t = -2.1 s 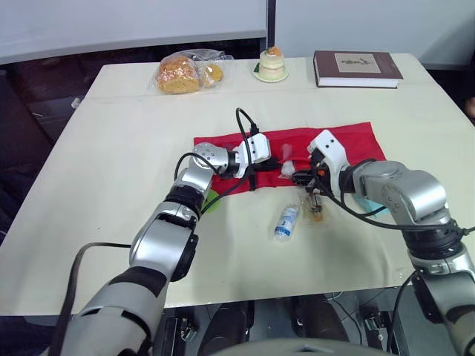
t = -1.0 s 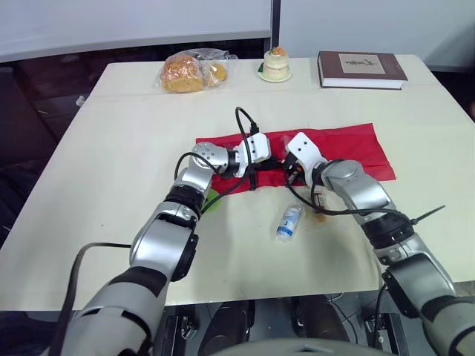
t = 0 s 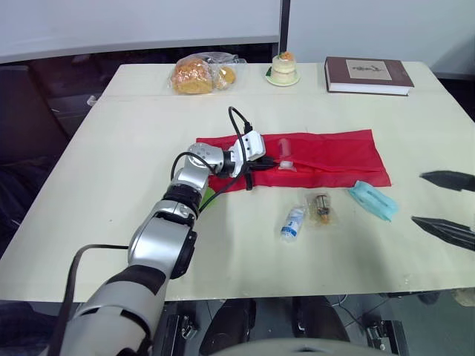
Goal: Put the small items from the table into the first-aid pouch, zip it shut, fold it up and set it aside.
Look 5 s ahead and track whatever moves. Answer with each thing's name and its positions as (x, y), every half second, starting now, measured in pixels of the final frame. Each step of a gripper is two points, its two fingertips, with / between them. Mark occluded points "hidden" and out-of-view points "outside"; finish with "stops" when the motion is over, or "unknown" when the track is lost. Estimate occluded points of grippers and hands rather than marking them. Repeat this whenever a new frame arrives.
red first-aid pouch: (290, 161) (290, 161) (290, 161) (290, 161) (290, 161) (290, 161) (292, 160) (297, 160) (299, 162) stops
white gauze roll: (286, 154) (286, 154) (286, 154) (287, 154) (287, 154) (287, 154) (289, 154) (295, 155) (295, 156) (291, 157) (289, 157)
bandage roll with blue label: (294, 223) (294, 223) (294, 223) (294, 223) (293, 224) (288, 199) (312, 183) (325, 176) (319, 167) (310, 162) (305, 158)
green ring zipper pull: (200, 197) (200, 197) (200, 197) (201, 197) (201, 197) (202, 197) (204, 197) (207, 201) (208, 205) (208, 209) (208, 211)
left gripper: (278, 162)/(278, 165) (278, 164)/(278, 166) (280, 163)/(280, 165) (281, 161)/(281, 163) (281, 161)/(281, 163) (283, 162)/(283, 164) (285, 162)/(285, 164) (291, 164)/(291, 167) (295, 167)/(295, 169) stops
right gripper: (419, 176)/(410, 217) (443, 179)/(442, 229) (350, 183)/(344, 223) (293, 196)/(301, 231) (291, 210)/(300, 228) (295, 193)/(296, 201) (322, 184)/(321, 189) (333, 179)/(331, 184) (326, 172)/(324, 177) (316, 171)/(314, 175) (313, 170)/(311, 173)

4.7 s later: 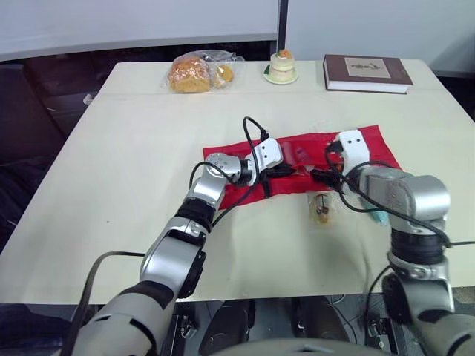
red first-aid pouch: (300, 164) (299, 164) (299, 164) (297, 164) (296, 163) (292, 162) (287, 160) (286, 159) (286, 159) (287, 159) (289, 160)
white gauze roll: (289, 157) (288, 157) (287, 157) (284, 157) (282, 156) (279, 154) (275, 152) (273, 151) (273, 151) (274, 151) (278, 152)
bandage roll with blue label: (306, 159) (304, 158) (302, 156) (300, 155) (298, 155) (294, 153) (289, 151) (287, 151) (287, 151) (289, 151) (292, 151)
small clear packet with brown item: (322, 208) (321, 208) (320, 208) (320, 208) (320, 208) (320, 208) (321, 209) (322, 209) (322, 209) (323, 209) (314, 192)
green ring zipper pull: (208, 211) (207, 211) (207, 211) (205, 211) (203, 210) (200, 207) (197, 202) stops
left gripper: (296, 169)/(296, 171) (294, 169)/(294, 171) (293, 168)/(293, 170) (291, 167)/(291, 169) (290, 166)/(290, 168) (284, 164)/(284, 166) (277, 162)/(277, 164) (274, 161)/(274, 163) (275, 162)/(275, 164) (277, 162)/(277, 165) (280, 163)/(280, 166)
right gripper: (312, 170)/(310, 174) (314, 170)/(311, 173) (314, 170)/(311, 172) (306, 166)/(303, 168) (298, 162)/(295, 165) (332, 168)/(327, 179) (402, 177)/(394, 206) (418, 190)/(406, 230) (360, 202)/(338, 226) (338, 205)/(320, 214) (320, 195)/(312, 200)

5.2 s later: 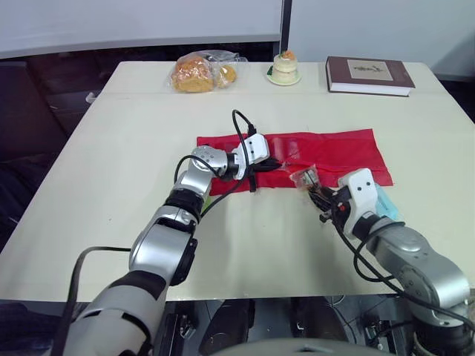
red first-aid pouch: (291, 161) (292, 164) (291, 166) (289, 168) (284, 171) (280, 174) (276, 176) (277, 171) (277, 173) stops
white gauze roll: (280, 153) (281, 156) (281, 158) (279, 159) (278, 160) (276, 161) (274, 162) (269, 161) (267, 164) stops
bandage roll with blue label: (294, 152) (297, 154) (298, 155) (296, 154) (293, 153) (290, 152) (287, 152) (285, 154) (284, 158) (284, 162) (287, 162)
small clear packet with brown item: (308, 181) (306, 178) (304, 175) (301, 174) (299, 170) (297, 166) (295, 164) (293, 171) (286, 177) (280, 183) (278, 181)
green ring zipper pull: (195, 202) hidden hidden hidden hidden hidden (220, 257) (215, 249) (212, 247) stops
left gripper: (282, 164)/(282, 166) (285, 169)/(285, 171) (287, 172)/(287, 175) (287, 174)/(287, 177) (288, 175)/(288, 177) (289, 176)/(289, 178) (288, 176)/(288, 178) (280, 175)/(280, 177) (275, 180)/(275, 182) (270, 185)/(270, 188) (273, 185)/(273, 188)
right gripper: (314, 186)/(308, 190) (312, 177)/(305, 181) (313, 173)/(302, 177) (316, 175)/(298, 181) (310, 173)/(297, 178) (304, 171)/(296, 175) (300, 172)/(295, 175) (302, 185)/(298, 188) (294, 184)/(290, 186) (285, 182)/(282, 185) (283, 182)/(280, 184)

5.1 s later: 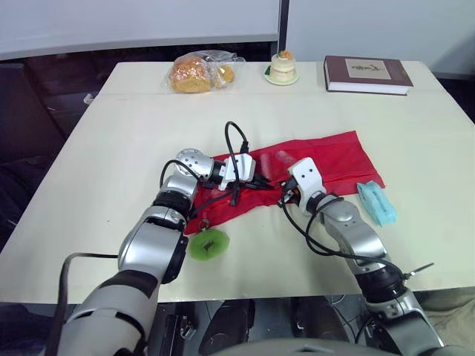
red first-aid pouch: (279, 176) (273, 171) (263, 168) (253, 165) (256, 165) (259, 165) (259, 165) (259, 165) (260, 165) stops
white gauze roll: (266, 168) (260, 162) (252, 159) (244, 156) (247, 156) (249, 156) stops
bandage roll with blue label: (287, 162) (282, 158) (274, 156) (266, 154) (268, 154) (271, 154) (271, 154) (271, 154) (272, 153) stops
small clear packet with brown item: (278, 181) (273, 178) (265, 175) (256, 172) (258, 173) hidden hidden hidden hidden hidden hidden
light blue face mask: (376, 202) (376, 202) (372, 204) (369, 205) (371, 206) (373, 207) (373, 207) (373, 207) (374, 208) (375, 208) (362, 199)
green ring zipper pull: (209, 245) (204, 229) (197, 218) (190, 207) (192, 207) stops
left gripper: (274, 185)/(274, 188) (263, 176)/(263, 180) (251, 168)/(252, 179) (239, 159)/(240, 177) (283, 141)/(284, 174) (312, 152)/(316, 182) (317, 155)/(321, 177) (312, 165)/(313, 168) (316, 166)/(317, 169) (320, 168)/(321, 171) (323, 168)/(323, 171)
right gripper: (283, 182)/(280, 184) (314, 190)/(312, 193) (366, 186)/(351, 204) (417, 182)/(390, 216) (413, 184)/(384, 214) (414, 188)/(380, 213) (419, 187)/(381, 208) (419, 186)/(380, 207) (403, 192)/(375, 214) (387, 198)/(370, 222) (375, 201)/(365, 211)

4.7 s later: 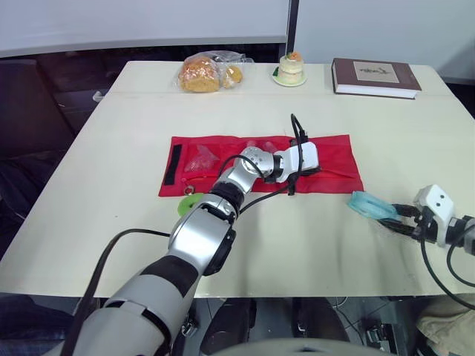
red first-aid pouch: (261, 165) (264, 165) (268, 166) (273, 168) (274, 170) (275, 170) (273, 171) (344, 183) stops
white gauze roll: (251, 155) (253, 155) (257, 156) (261, 158) (262, 159) hidden (260, 161) (327, 172) stops
bandage roll with blue label: (273, 153) (276, 153) (280, 154) (285, 156) (286, 157) hidden (284, 159) (352, 171) stops
light blue face mask: (373, 207) (354, 194) (340, 177) (337, 163) (338, 164) (336, 164) (337, 165) (411, 179) stops
green ring zipper pull: (195, 206) (195, 206) (195, 207) (194, 210) (191, 213) hidden (191, 212) (243, 223) stops
left gripper: (321, 168)/(321, 171) (324, 169)/(325, 172) (330, 171)/(330, 174) (335, 173)/(335, 176) (332, 170)/(332, 183) (304, 163)/(303, 195) (251, 158)/(248, 196) (245, 163)/(245, 200) (246, 177)/(246, 193) (252, 182)/(252, 186) (257, 179)/(258, 182)
right gripper: (390, 205)/(377, 220) (365, 198)/(357, 206) (346, 186)/(341, 189) (343, 177)/(332, 183) (361, 184)/(337, 193) (389, 185)/(361, 191) (373, 191)/(367, 194) (442, 203)/(438, 208) (397, 186)/(379, 206) (369, 174)/(344, 205) (352, 177)/(328, 209)

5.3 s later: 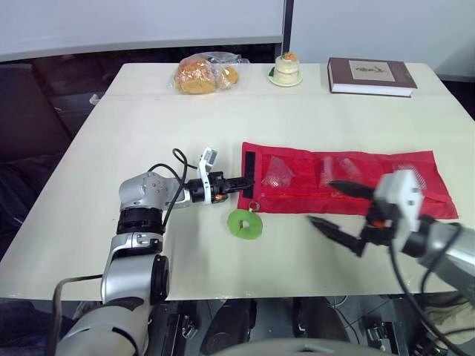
red first-aid pouch: (345, 183) (351, 183) (356, 183) (354, 182) (334, 177) (317, 176) (310, 178) (304, 180) (302, 180) stops
white gauze roll: (327, 172) (332, 172) (338, 172) (336, 170) (318, 167) (302, 167) (294, 169) (288, 170) (286, 170) stops
bandage roll with blue label: (351, 171) (356, 172) (361, 172) (360, 171) (342, 167) (326, 167) (318, 169) (312, 170) (310, 169) stops
light blue face mask: (411, 179) (416, 179) (422, 180) (420, 179) (400, 174) (383, 172) (375, 174) (370, 176) (367, 174) (364, 170) (364, 170)
green ring zipper pull: (245, 224) (249, 223) (252, 222) (269, 201) (346, 184) (402, 184) (420, 190) (430, 194) (429, 193) (426, 190) (426, 189)
left gripper: (253, 180)/(255, 183) (259, 179)/(260, 182) (265, 179)/(266, 182) (262, 178)/(263, 181) (244, 178)/(244, 181) (222, 175)/(226, 180) (203, 170)/(214, 177) (216, 156)/(227, 175) (257, 142)/(261, 178) (265, 148)/(267, 186) (265, 150)/(266, 188)
right gripper: (327, 182)/(306, 216) (287, 199)/(274, 230) (247, 216)/(242, 245) (270, 204)/(267, 210) (350, 186)/(345, 190) (411, 188)/(397, 190) (438, 198)/(410, 199) (428, 207)/(403, 207) (391, 200)/(387, 201) (399, 183)/(394, 184) (399, 180)/(394, 182)

